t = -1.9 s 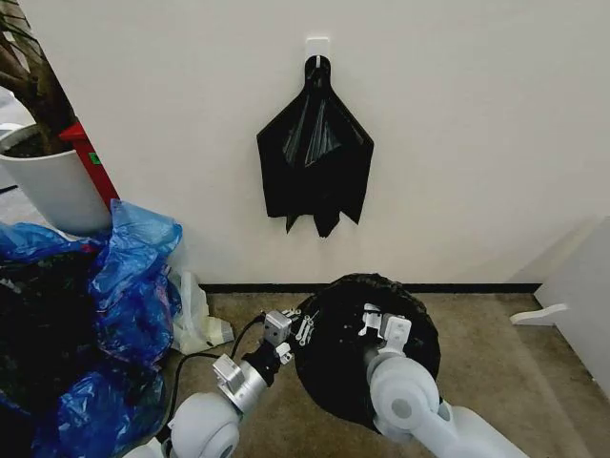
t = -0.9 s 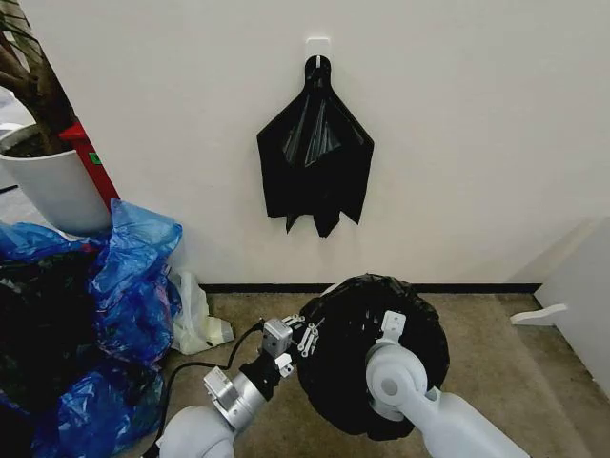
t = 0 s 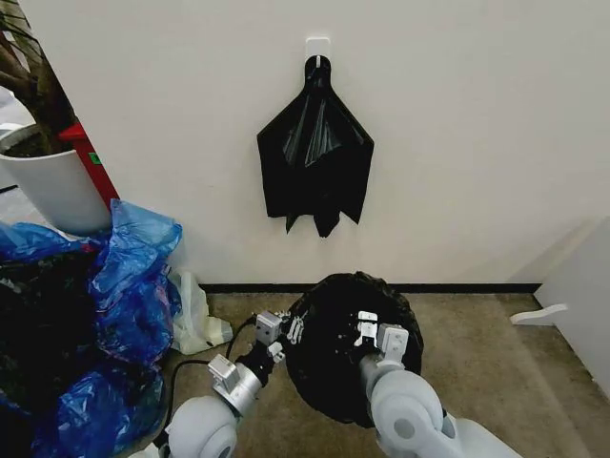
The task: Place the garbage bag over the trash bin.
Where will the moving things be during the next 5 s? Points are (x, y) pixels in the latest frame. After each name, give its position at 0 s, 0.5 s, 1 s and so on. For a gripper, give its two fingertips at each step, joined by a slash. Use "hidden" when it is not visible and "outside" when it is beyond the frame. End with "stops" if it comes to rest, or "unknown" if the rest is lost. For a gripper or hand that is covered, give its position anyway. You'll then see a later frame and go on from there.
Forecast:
black garbage bag: (355, 348) (358, 342) (364, 350) (367, 354) (369, 356) (370, 361) (371, 363) (373, 364) (357, 350) (330, 326) (302, 298)
white trash bin: (354, 348) (357, 342) (362, 349) (363, 349) (363, 349) (365, 355) (367, 358) (369, 357) (356, 347) (331, 323) (304, 298)
robot's left gripper: (308, 299)/(309, 300) (306, 289)/(307, 289) (312, 297)/(314, 298) (315, 298)/(317, 299) (324, 304)/(325, 306) (315, 304)/(317, 305) (321, 305)/(323, 306) (329, 310)/(331, 311) (312, 302)/(314, 302) (276, 291)/(278, 291) (242, 282)/(243, 281)
robot's right gripper: (339, 324)/(339, 324) (345, 335)/(345, 335) (349, 320)/(349, 320) (357, 324)/(357, 324) (362, 323)/(362, 323) (357, 320)/(357, 320) (344, 322)/(344, 322) (346, 321)/(346, 321) (342, 320)/(342, 320) (328, 287)/(328, 287) (374, 245)/(364, 242)

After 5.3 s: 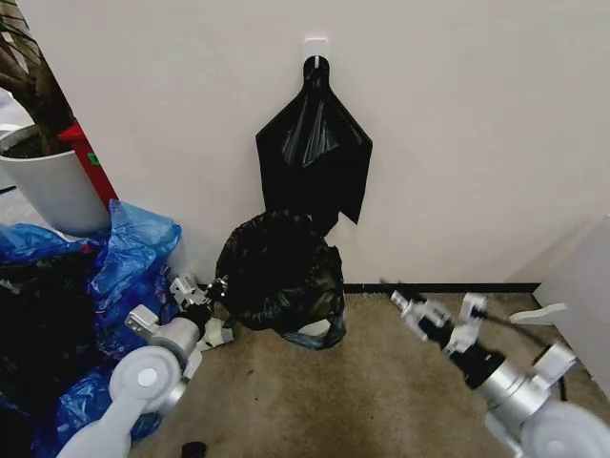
black garbage bag: (282, 277) (291, 280) (296, 281) (296, 280) (293, 281) (294, 279) (298, 275) (300, 274) (304, 272) (307, 290) (311, 319)
white trash bin: (286, 281) (299, 284) (306, 285) (304, 284) (302, 284) (303, 282) (305, 278) (307, 277) (311, 279) (312, 297) (315, 322)
robot's left gripper: (229, 274)/(230, 273) (242, 276)/(243, 274) (247, 274)/(248, 273) (246, 272)/(247, 271) (245, 275)/(246, 274) (245, 272)/(245, 271) (244, 273)/(245, 271) (247, 271)/(248, 270) stops
robot's right gripper: (396, 286)/(384, 286) (380, 305)/(359, 300) (381, 305)/(355, 296) (382, 299)/(357, 290) (378, 309)/(352, 300) (379, 315)/(358, 309) (397, 309)/(378, 303) (390, 313)/(368, 308) (394, 313)/(370, 304) (392, 314)/(370, 308) (400, 282)/(377, 276)

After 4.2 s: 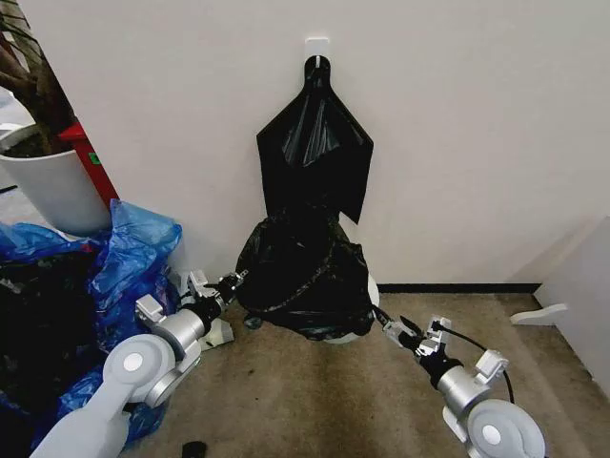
black garbage bag: (305, 272) (308, 301) (312, 330) (315, 360) (313, 357) (311, 355) (307, 342) (309, 320) (315, 315) (326, 319) (342, 331)
white trash bin: (311, 281) (313, 307) (316, 332) (318, 357) (318, 354) (318, 352) (314, 340) (311, 320) (315, 317) (326, 321) (341, 332)
robot's left gripper: (251, 269)/(252, 268) (249, 268)/(249, 266) (253, 274)/(254, 274) (276, 301)/(277, 302) (271, 296)/(272, 298) (272, 303)/(273, 304) (257, 276)/(257, 277) (264, 282)/(265, 282) (265, 273)/(267, 274) (292, 280)/(293, 281) (301, 292)/(302, 293)
robot's right gripper: (397, 314)/(375, 306) (390, 315)/(367, 312) (415, 251)/(394, 241) (407, 292)/(382, 279) (401, 306)/(376, 302) (417, 310)/(394, 301) (404, 304)/(382, 297) (410, 256)/(387, 247) (368, 275)/(337, 282) (335, 299)/(325, 300) (336, 301)/(336, 301)

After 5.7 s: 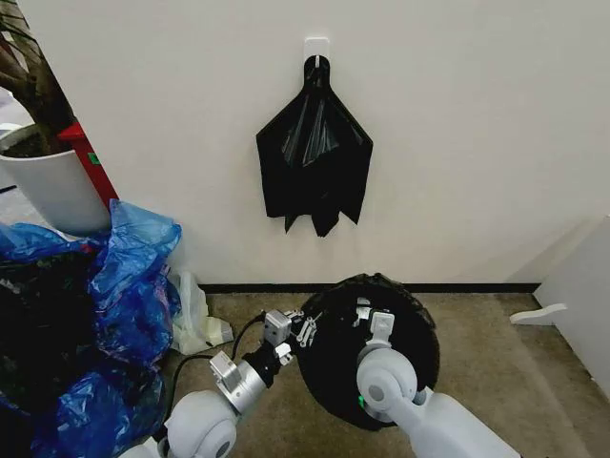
black garbage bag: (368, 351) (368, 350) (367, 348) (367, 346) (371, 351) (375, 357) (381, 359) (368, 353) (355, 350) (334, 327) (355, 335)
white trash bin: (365, 350) (365, 349) (365, 348) (365, 346) (369, 351) (372, 355) (378, 357) (366, 352) (354, 350) (334, 328) (353, 337)
robot's left gripper: (322, 298)/(323, 299) (329, 300)/(331, 301) (320, 300)/(322, 301) (324, 295)/(325, 296) (323, 294)/(325, 295) (322, 299)/(323, 300) (333, 302)/(335, 303) (324, 300)/(326, 301) (314, 305)/(315, 306) (286, 301)/(288, 301) (302, 309)/(304, 309)
robot's right gripper: (346, 308)/(346, 308) (355, 310)/(354, 310) (336, 322)/(336, 322) (333, 339)/(332, 339) (339, 333)/(339, 333) (351, 316)/(351, 316) (374, 317)/(374, 317) (357, 318)/(357, 318) (339, 317)/(339, 317) (366, 258)/(365, 258) (462, 284)/(444, 285)

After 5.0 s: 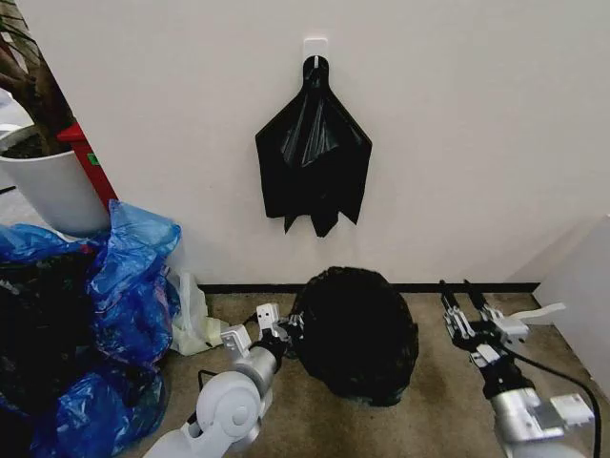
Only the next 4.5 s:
black garbage bag: (355, 335) (355, 345) (355, 355) (355, 361) stops
white trash bin: (353, 337) (353, 347) (353, 357) (353, 363) stops
robot's left gripper: (302, 309)/(304, 309) (304, 317)/(305, 317) (308, 323)/(310, 323) (305, 332)/(311, 330) (296, 330)/(318, 327) (282, 323)/(312, 320) (258, 271)/(294, 280) (173, 289)/(215, 296) (148, 315)/(196, 316) (154, 315)/(201, 315)
robot's right gripper: (462, 284)/(444, 285) (481, 290)/(438, 288) (481, 291)/(436, 289) (480, 291)/(436, 289) (481, 289)/(437, 286) (479, 289)/(435, 286) (485, 291)/(438, 287) (475, 304)/(425, 302) (488, 339)/(436, 335) (489, 340)/(437, 335)

